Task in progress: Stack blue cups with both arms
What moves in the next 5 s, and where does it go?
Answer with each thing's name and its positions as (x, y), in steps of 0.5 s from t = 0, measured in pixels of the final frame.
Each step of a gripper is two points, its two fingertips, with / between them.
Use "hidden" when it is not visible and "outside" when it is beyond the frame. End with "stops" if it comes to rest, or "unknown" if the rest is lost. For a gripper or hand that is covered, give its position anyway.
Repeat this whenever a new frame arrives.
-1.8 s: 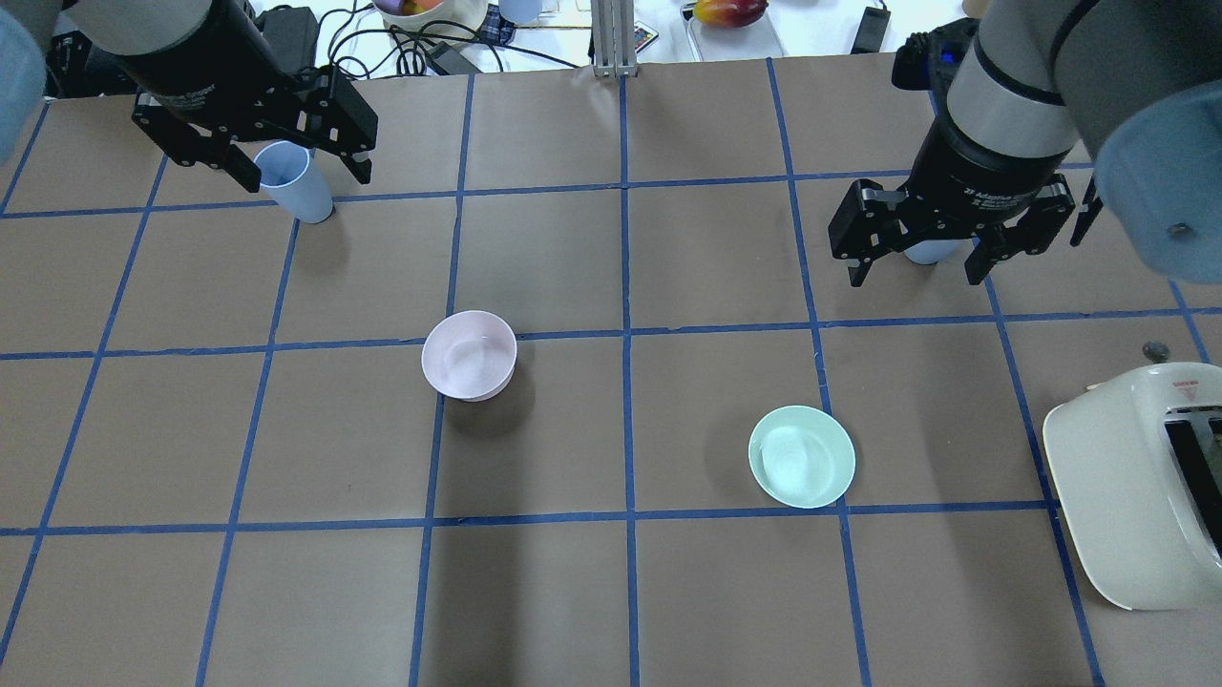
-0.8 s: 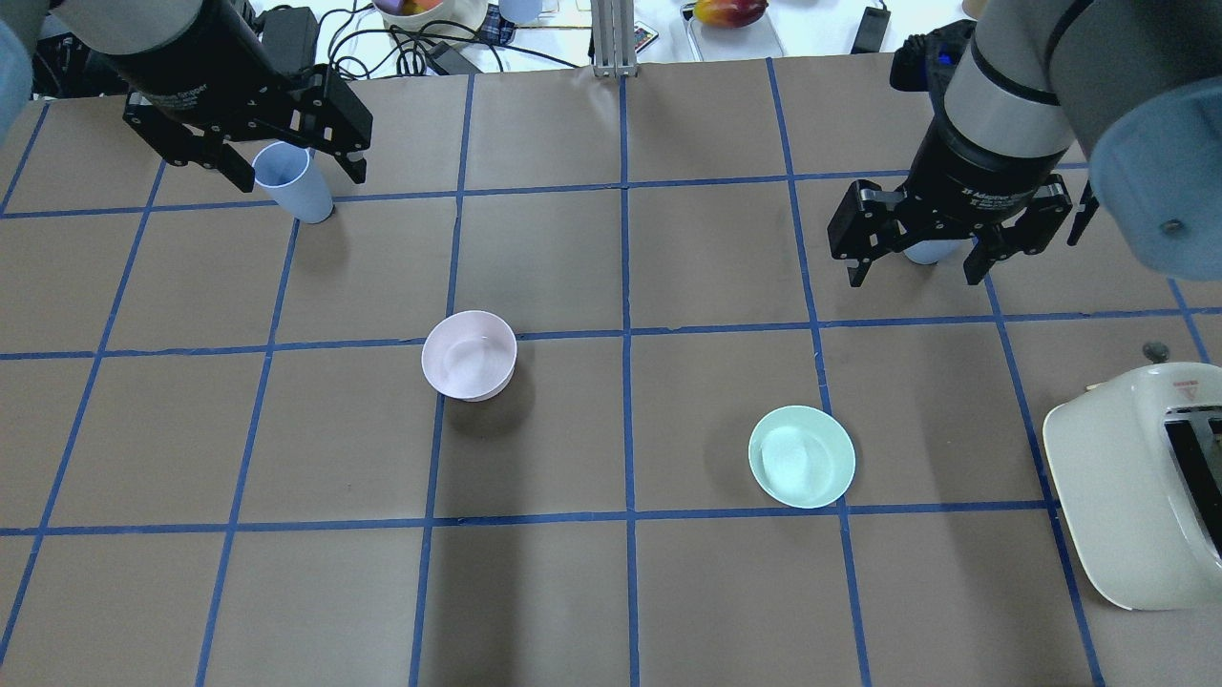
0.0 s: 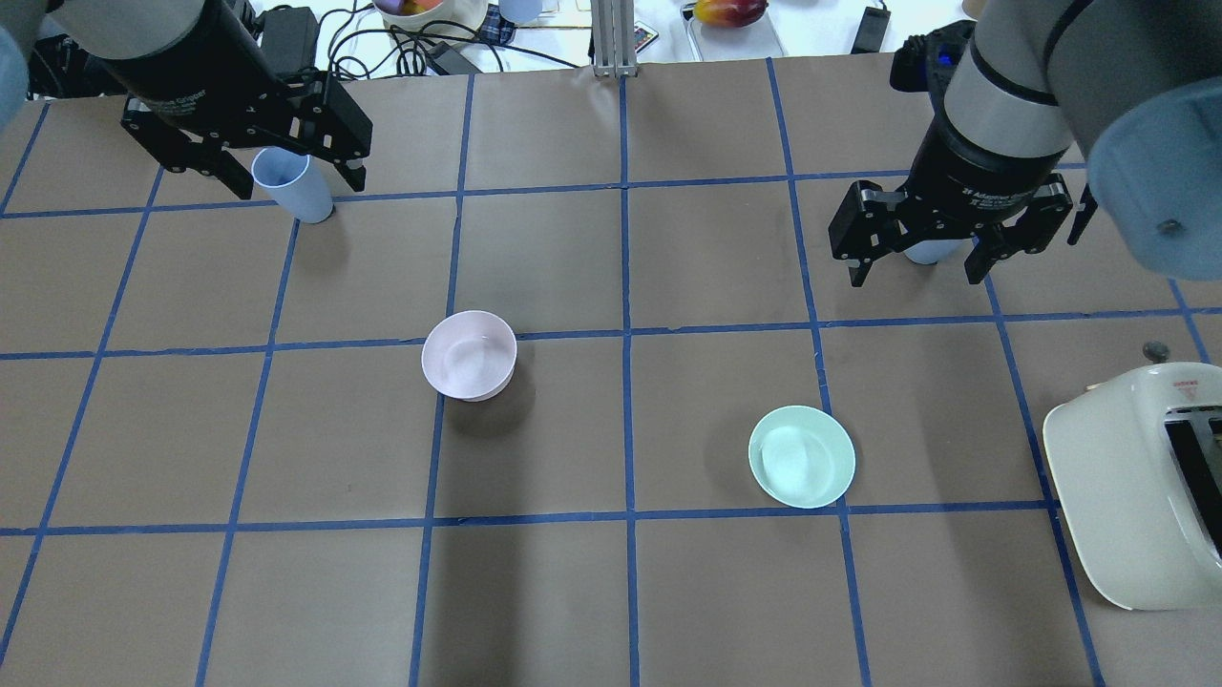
blue cup: (294, 181) (294, 181) (294, 181) (294, 181) (294, 181) (294, 181) (294, 181) (289, 177) (285, 167) (432, 192) (582, 240)
blue cup: (943, 219) (943, 219) (943, 219) (943, 219) (943, 219) (943, 219) (943, 219) (956, 210) (984, 195) (992, 193) (995, 191)
robot's left gripper: (256, 191)/(358, 183) (254, 192)/(356, 183) (251, 192)/(354, 184) (277, 206)/(371, 199) (319, 176)/(393, 176) (276, 153)/(340, 164) (277, 156)/(336, 168) (291, 175)/(314, 180) (307, 161)/(310, 161) (426, 148)/(429, 148) (614, 217)/(618, 217)
robot's right gripper: (858, 277)/(964, 275) (898, 245)/(997, 236) (974, 137)/(1059, 123) (957, 129)/(1027, 116) (944, 173)/(1009, 161) (947, 204)/(1007, 194) (952, 217)/(994, 210) (973, 212)/(976, 212) (1012, 189)/(1016, 188) (1033, 186)/(1037, 186) (1029, 185)/(1034, 184)

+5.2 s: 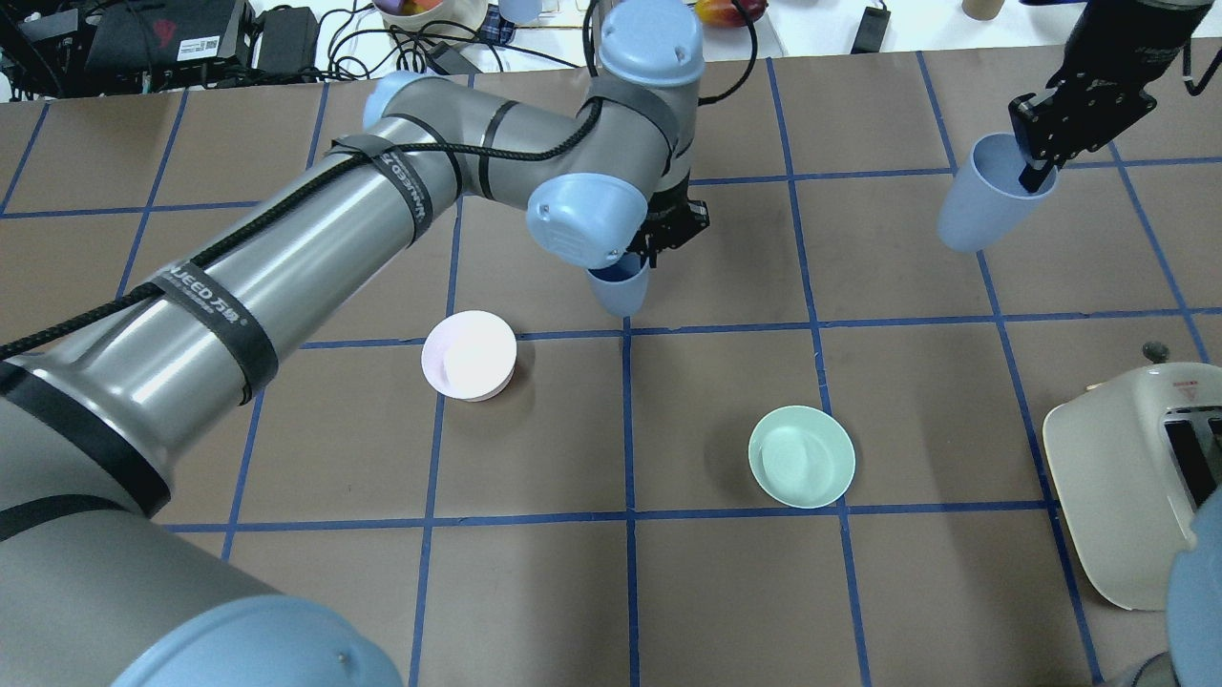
blue cup: (619, 279) (632, 311) stops
blue cup: (995, 191) (995, 191) (991, 190) (909, 175) (739, 193) (656, 220) (636, 241) (628, 262) (629, 280) (630, 290) (630, 290)
robot's left gripper: (643, 256)/(646, 255) (649, 294)/(664, 292) (573, 223)/(637, 209) (415, 166)/(505, 145) (317, 198)/(422, 170) (319, 206)/(418, 193) (311, 195)/(410, 187) stops
robot's right gripper: (1028, 185)/(1032, 185) (1028, 185)/(1032, 185) (1028, 183)/(1032, 182) (946, 171)/(951, 171) (771, 197)/(776, 196) (682, 227)/(687, 227) (668, 245)/(672, 245) (661, 265)/(665, 265) (661, 272)/(665, 272) (638, 265)/(693, 269) (690, 194)/(774, 201)

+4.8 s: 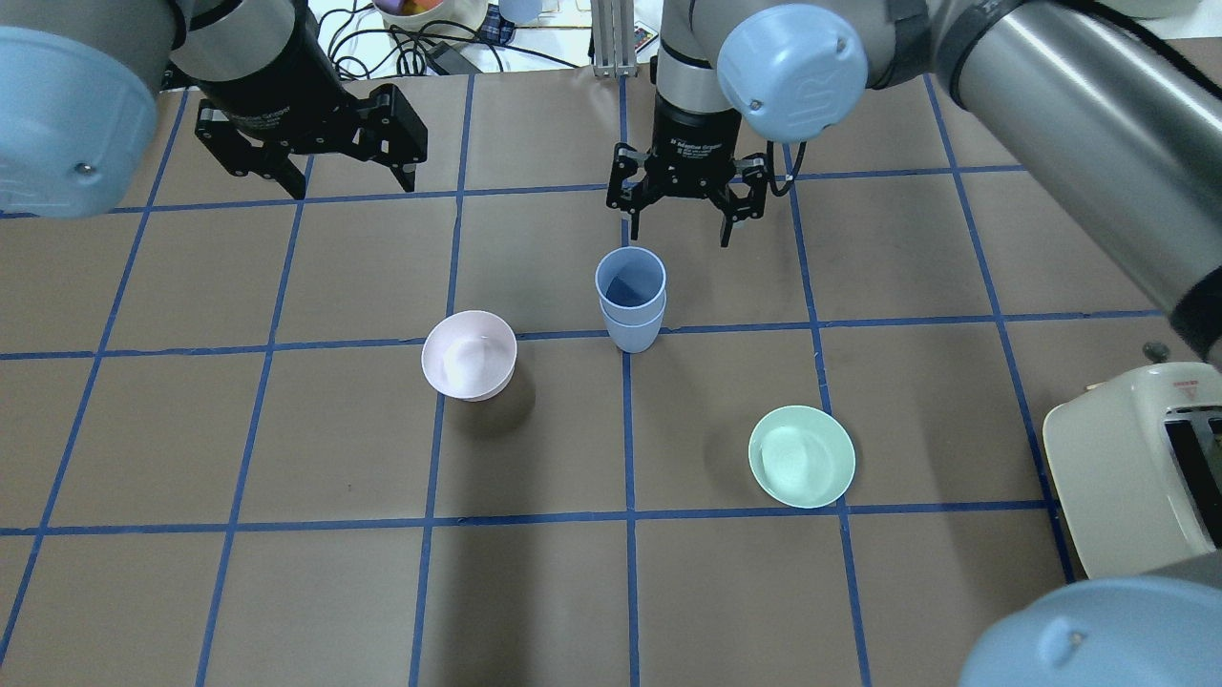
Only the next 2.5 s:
robot's right gripper: (641, 237)/(721, 243) (768, 167)/(857, 166) (878, 190)/(980, 186) (883, 223)/(990, 221) (858, 241)/(966, 236) (857, 245)/(965, 240)

